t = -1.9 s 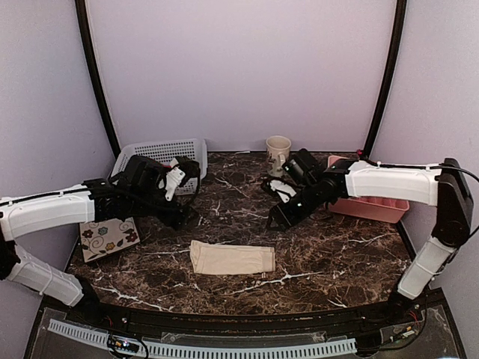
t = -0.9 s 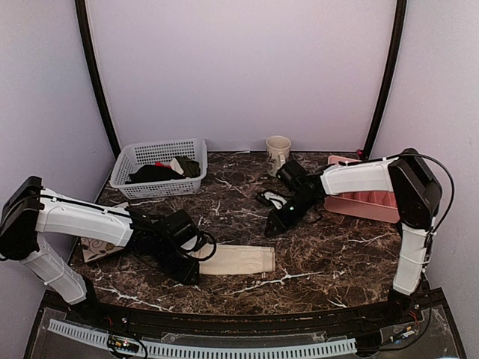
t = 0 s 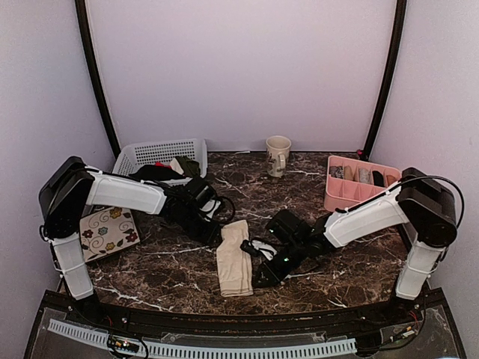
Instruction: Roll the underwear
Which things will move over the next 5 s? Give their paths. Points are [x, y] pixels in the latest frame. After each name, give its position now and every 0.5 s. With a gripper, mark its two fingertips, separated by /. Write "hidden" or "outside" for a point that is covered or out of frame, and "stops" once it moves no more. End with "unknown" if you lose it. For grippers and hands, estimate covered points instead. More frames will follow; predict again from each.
cream underwear: [234, 259] [236, 260] [238, 260] [243, 260] [244, 260] [242, 259] [241, 260] [241, 267] stops
robot's left gripper: [211, 241]/[221, 244] [209, 232]/[224, 237] [209, 269]/[218, 276] [216, 274]/[228, 287] [220, 269]/[225, 295] [235, 280]/[233, 301] [239, 288]/[238, 291] [235, 302]/[235, 304] [239, 297]/[239, 298] [241, 294]/[241, 294] [240, 293]/[240, 293]
robot's right gripper: [254, 286]/[255, 285] [259, 282]/[262, 280] [250, 262]/[254, 260] [248, 259]/[252, 257] [245, 277]/[249, 276] [245, 281]/[247, 280] [244, 280]/[246, 277] [266, 270]/[273, 256] [267, 301]/[270, 278] [247, 306]/[249, 281] [241, 304]/[243, 283]

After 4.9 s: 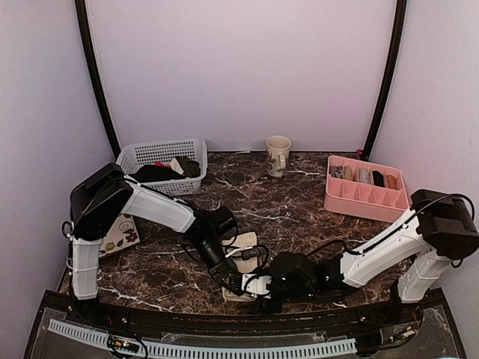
robot's left gripper: [240, 293]/[240, 293] [238, 292]/[238, 293] [219, 248]/[222, 255] [203, 245]/[208, 258] [218, 280]/[218, 296] [228, 278]/[228, 294] [230, 285]/[230, 291] [229, 290]/[229, 295] [232, 296]/[232, 299] [233, 295]/[233, 296] [233, 295]/[233, 295]
robot's right gripper: [241, 307]/[243, 283] [242, 296]/[242, 293] [241, 292]/[242, 290] [233, 286]/[233, 285] [233, 286]/[234, 286] [233, 286]/[234, 286] [235, 283]/[238, 283] [255, 258]/[263, 251] [283, 229]/[303, 212] [286, 267]/[295, 244] [277, 297]/[280, 274]

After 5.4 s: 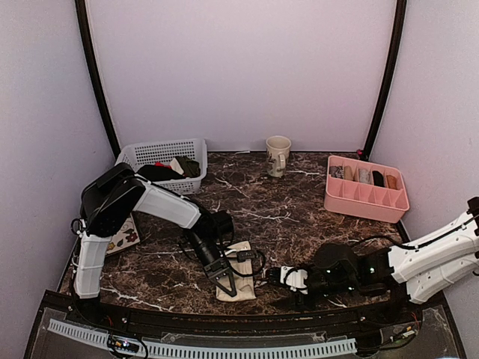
robot's left gripper: [233, 295]/[233, 295] [233, 295]/[234, 295] [233, 295]/[234, 295] [225, 269]/[228, 270] [185, 196]/[200, 214] [183, 211]/[197, 234] [217, 268]/[217, 292] [231, 281]/[230, 289] [227, 282]/[227, 285] [231, 285]/[231, 286] [230, 288]/[229, 289]
robot's right gripper: [271, 304]/[272, 284] [251, 303]/[252, 283] [242, 304]/[241, 289] [243, 295]/[243, 291] [241, 291]/[241, 289] [239, 290]/[240, 289] [240, 288]/[241, 288] [240, 287]/[241, 287] [252, 269]/[260, 264] [252, 290]/[255, 272] [240, 302]/[240, 286]

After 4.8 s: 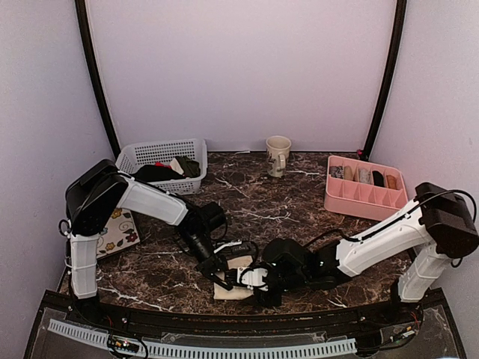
robot's left gripper: [230, 288]/[230, 289] [227, 282]/[227, 286] [206, 222]/[209, 241] [214, 263]/[213, 287] [231, 272]/[230, 289] [236, 282]/[236, 286] [237, 284]/[237, 287] [236, 281]/[237, 283] stops
robot's right gripper: [241, 303]/[241, 284] [239, 294]/[239, 292] [242, 287]/[243, 285] [242, 284]/[243, 283] [243, 283]/[244, 283] [247, 275]/[250, 272] [264, 253]/[275, 239] [270, 269]/[276, 252] [249, 296]/[250, 277] [242, 292]/[243, 274] [243, 288]/[244, 276]

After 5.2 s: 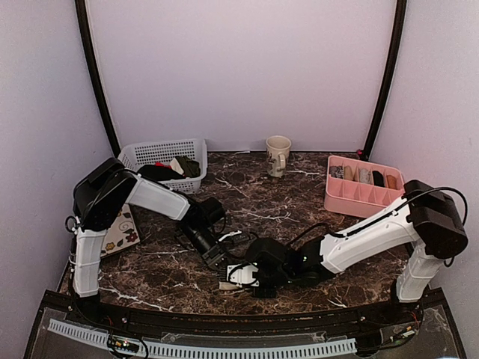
cream underwear: [239, 280] [236, 280] [233, 282] [233, 283] [233, 283] [233, 285] [233, 288] [232, 291] [233, 292] [234, 292] [241, 284]
robot's left gripper: [233, 279]/[234, 279] [218, 253]/[224, 258] [204, 258]/[213, 262] [207, 260]/[217, 263] [211, 266]/[221, 268] [219, 276]/[224, 277] [226, 281]/[227, 281] [227, 285]/[227, 285] [227, 285]/[228, 285] [228, 285]/[228, 285] [218, 272]/[231, 271]
robot's right gripper: [243, 284]/[243, 281] [241, 287]/[242, 283] [239, 289]/[240, 285] [238, 290]/[239, 286] [238, 290]/[239, 285] [237, 289]/[239, 284] [245, 297]/[249, 281] [245, 296]/[248, 275] [237, 299]/[238, 275] [237, 300]/[236, 283] [243, 292]/[244, 287]

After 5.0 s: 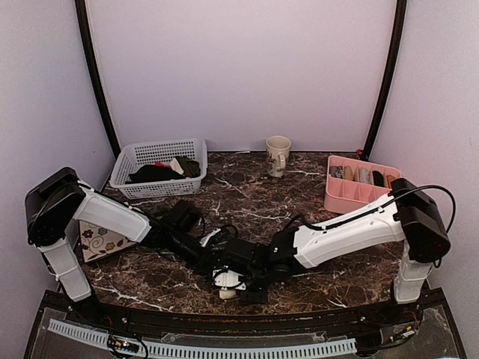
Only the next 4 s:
cream underwear: [236, 292] [293, 204] [375, 168] [355, 181] [337, 191] stops
robot's left gripper: [221, 275]/[232, 274] [197, 235]/[217, 237] [194, 233]/[214, 237] [191, 233]/[211, 238] [187, 234]/[208, 240] [185, 234]/[207, 240] [185, 234]/[207, 240] [171, 188]/[196, 192] [128, 185]/[157, 182]
robot's right gripper: [242, 293]/[242, 288] [287, 204]/[291, 202] [376, 165]/[380, 166] [349, 175]/[354, 176] [333, 189]/[337, 189] [329, 190]/[339, 193] [329, 181]/[343, 185] [339, 132]/[363, 142] [352, 166]/[374, 174]

